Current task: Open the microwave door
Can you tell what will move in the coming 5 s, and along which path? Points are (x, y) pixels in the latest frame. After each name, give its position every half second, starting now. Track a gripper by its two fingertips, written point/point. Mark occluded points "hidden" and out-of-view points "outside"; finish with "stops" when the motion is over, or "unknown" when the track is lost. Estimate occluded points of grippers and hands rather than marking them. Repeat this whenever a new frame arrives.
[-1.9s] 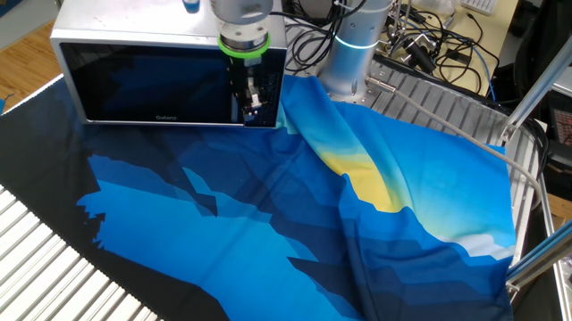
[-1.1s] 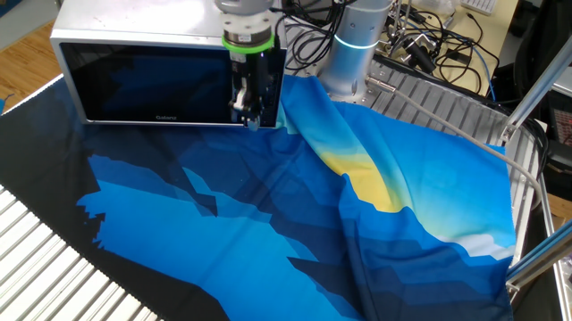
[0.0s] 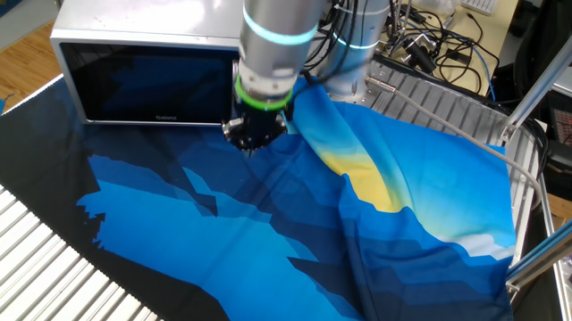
robot gripper: (248, 156)/(253, 153) (242, 158)/(252, 150) (238, 159)/(250, 142) (230, 150)/(248, 124) (228, 150)/(247, 121) (227, 150)/(246, 121) (227, 150)/(246, 120) (226, 144)/(247, 116) (224, 136)/(248, 111) (239, 136)/(257, 108) (253, 135)/(266, 104)

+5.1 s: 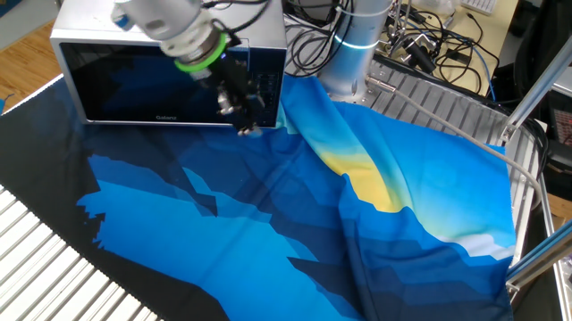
robot gripper: (256, 135)/(268, 103) (260, 133)/(262, 99) (257, 136)/(258, 99) (253, 139)/(255, 102) stops

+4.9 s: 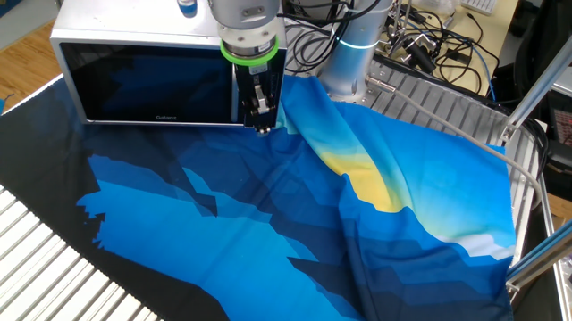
robot gripper: (263, 135)/(254, 102) (259, 128)/(255, 113) (259, 127)/(255, 115) (260, 126)/(255, 117) (261, 125)/(255, 118) (262, 124)/(255, 117) (263, 123)/(256, 116) (261, 119)/(254, 112) (259, 115)/(252, 107) (257, 111)/(249, 103) (250, 104)/(241, 96)

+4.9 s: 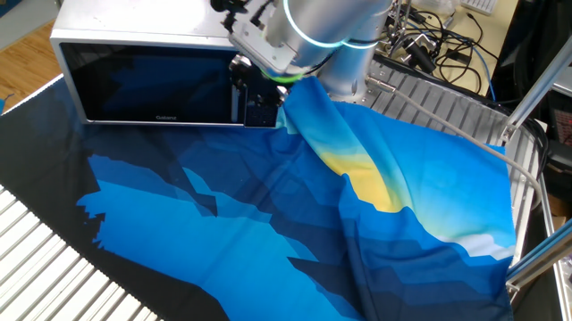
robot gripper: (250, 104)/(241, 96) (249, 103)/(238, 95) (248, 100)/(237, 92) (246, 100)/(237, 91) (244, 100)/(238, 90) (243, 101)/(241, 92) (243, 103)/(246, 94) (241, 104)/(249, 97) (236, 105)/(247, 98) (230, 106)/(245, 100) (228, 104)/(244, 99)

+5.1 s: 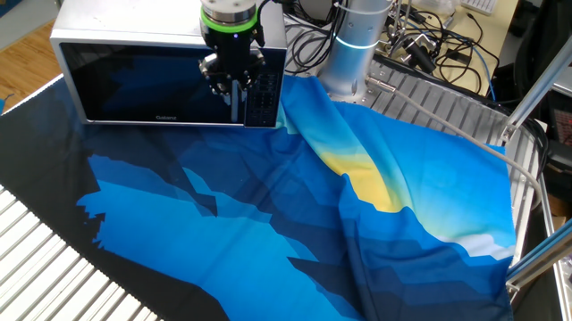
robot gripper: (228, 103)/(244, 98) (226, 98)/(242, 95) (222, 95)/(239, 92) (220, 91)/(238, 89) (222, 89)/(240, 87) (222, 86)/(245, 85) (222, 85)/(247, 84) (221, 87)/(246, 86) (220, 89)/(246, 89) stops

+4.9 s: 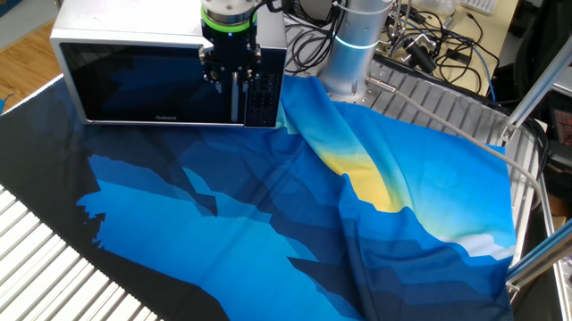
black glass microwave door: (156, 82) (156, 82) (156, 82) (156, 82) (155, 83) (152, 86) (146, 93) (142, 100) (145, 95) stops
robot gripper: (219, 92)/(245, 90) (221, 90)/(247, 89) (223, 86)/(246, 85) (226, 87)/(242, 86) (227, 88)/(241, 87) (223, 96)/(236, 95) (211, 115)/(227, 112) (196, 128)/(219, 122) (162, 133)/(215, 119) (152, 133)/(214, 119) (162, 136)/(202, 125)

